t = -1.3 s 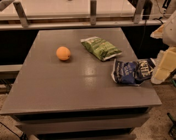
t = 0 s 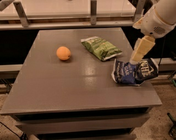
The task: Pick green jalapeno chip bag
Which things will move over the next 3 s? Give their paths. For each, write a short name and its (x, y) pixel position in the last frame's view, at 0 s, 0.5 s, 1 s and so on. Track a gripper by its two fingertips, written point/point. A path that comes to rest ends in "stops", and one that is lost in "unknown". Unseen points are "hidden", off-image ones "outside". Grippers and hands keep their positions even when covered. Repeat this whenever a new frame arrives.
green jalapeno chip bag: (101, 48) (101, 48) (101, 48) (99, 47) (98, 46) (98, 45) (98, 43)
robot gripper: (133, 63)/(132, 59) (123, 61)/(122, 57) (113, 60)/(112, 55) (106, 59)/(105, 54) (103, 58)/(103, 54) (104, 56)/(103, 53) (107, 54)/(105, 51)

